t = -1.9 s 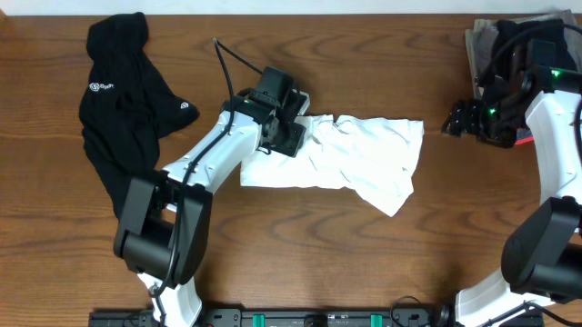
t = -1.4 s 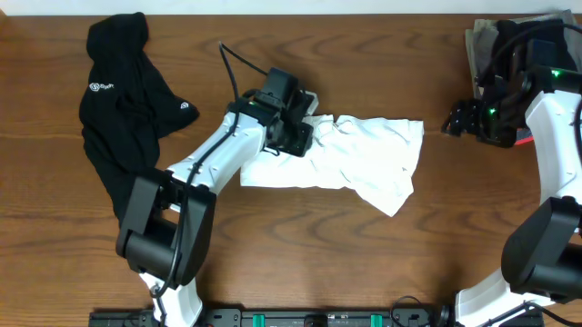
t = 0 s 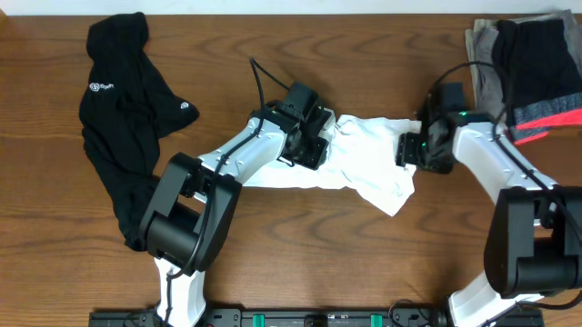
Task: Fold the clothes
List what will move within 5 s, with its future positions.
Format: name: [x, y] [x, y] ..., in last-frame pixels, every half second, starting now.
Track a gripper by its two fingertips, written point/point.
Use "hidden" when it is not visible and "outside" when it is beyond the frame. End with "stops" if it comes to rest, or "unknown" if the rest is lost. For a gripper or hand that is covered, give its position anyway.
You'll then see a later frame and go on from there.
white shirt: [336, 158] [336, 158] [336, 158] [337, 158] [354, 161] [379, 161] [365, 156] [335, 166] [323, 171] [315, 173] [315, 173]
robot's left gripper: [321, 157]/[329, 161] [321, 157]/[329, 161] [321, 157]/[329, 161] [308, 145]/[331, 153] [247, 83]/[276, 88] [190, 81]/[220, 81] [179, 86]/[211, 84] [184, 91]/[214, 89] [181, 90]/[212, 87] [170, 84]/[202, 80] [169, 83]/[201, 80]
robot's right gripper: [396, 160]/[423, 165] [395, 162]/[420, 168] [390, 167]/[410, 172] [393, 171]/[404, 174] [412, 174]/[412, 174] [450, 159]/[450, 159] [381, 124]/[381, 124] [315, 149]/[315, 149] [283, 200]/[305, 182] [299, 153]/[320, 138] [302, 131]/[314, 124]

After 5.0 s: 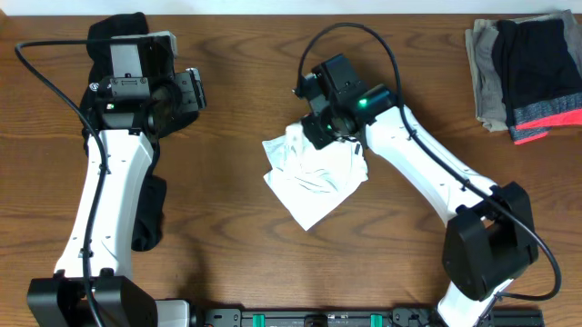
white shirt: [315, 173] [313, 170] [312, 169] [312, 169] [311, 170] [311, 169] [311, 170] [312, 170] [312, 171] [307, 177] [293, 193]
robot's right gripper: [302, 131]/[314, 124] [281, 165]/[292, 156] [294, 177]/[307, 168] [307, 159]/[307, 159] [306, 192]/[306, 192] [282, 216]/[282, 216] [298, 153]/[317, 143] [305, 128]/[320, 120] [314, 139]/[329, 131] [319, 131]/[319, 131] [297, 162]/[297, 162]

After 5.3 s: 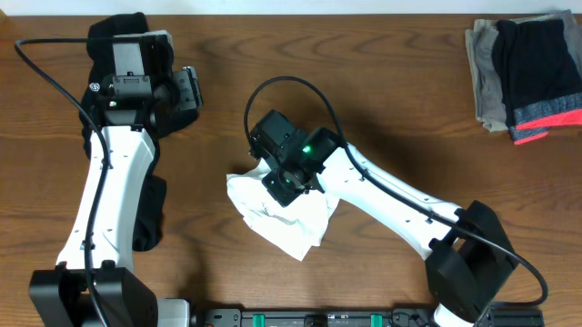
white shirt: [286, 203] [286, 200] [286, 200] [295, 191] [332, 166] [348, 153] [347, 153] [343, 150] [365, 116] [426, 52] [496, 18]
robot's right gripper: [282, 187]/[282, 187] [283, 189]/[299, 177] [303, 196]/[303, 196] [323, 188]/[323, 188] [365, 126]/[367, 126] [368, 108]/[408, 117] [346, 173]/[384, 189] [353, 178]/[359, 181] [388, 134]/[389, 134] [443, 42]/[444, 42] [527, 16]/[528, 16]

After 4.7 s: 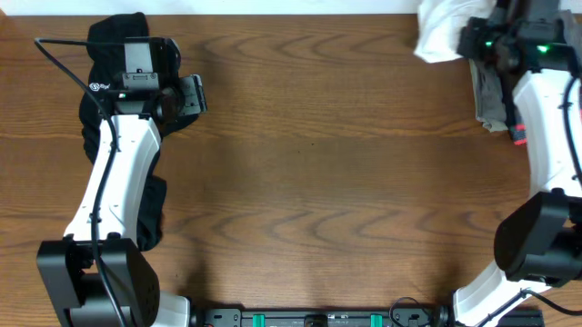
white shirt: [452, 25] [526, 13] [542, 46] [543, 57] [544, 59] stops
robot's left gripper: [169, 93]/[199, 89] [168, 90]/[199, 86] [168, 89]/[199, 85] [168, 85]/[199, 81] [168, 83]/[198, 79] [167, 80]/[198, 77] [171, 84]/[201, 80] [171, 81]/[200, 77] [171, 81]/[200, 77] [164, 82]/[207, 76] [164, 82]/[207, 76]
robot's right gripper: [472, 31]/[473, 31] [550, 11]/[551, 11] [550, 66]/[558, 67] [567, 100]/[571, 102] outside [557, 55]/[580, 56] [555, 52]/outside [525, 9]/[562, 7] [495, 38]/[528, 38] [503, 20]/[546, 21] outside

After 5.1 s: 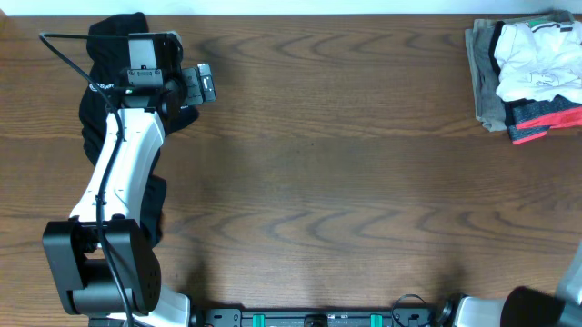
robot's left gripper: [164, 82]/[207, 76] [164, 82]/[207, 76] [164, 82]/[207, 76] [164, 82]/[207, 76] [164, 82]/[207, 76] [164, 82]/[207, 76] [164, 82]/[207, 76] [164, 82]/[207, 76] [164, 82]/[207, 76] [157, 74]/[203, 68] [151, 120]/[199, 116]
robot's right gripper: outside outside [506, 33]/[574, 25] [489, 90]/[566, 79] [448, 151]/[503, 149] [434, 175]/[484, 174] [438, 180]/[487, 182] stops

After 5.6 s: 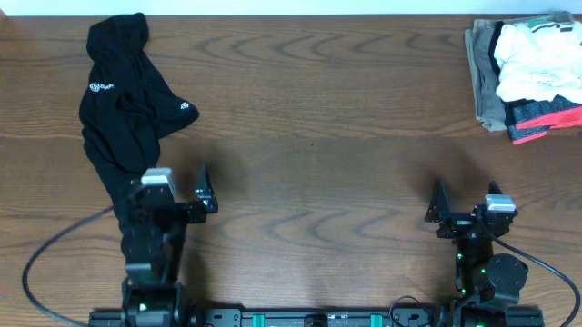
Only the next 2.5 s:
robot's left gripper: [155, 170]/[203, 169] [154, 177]/[203, 178] [157, 186]/[205, 186] stops

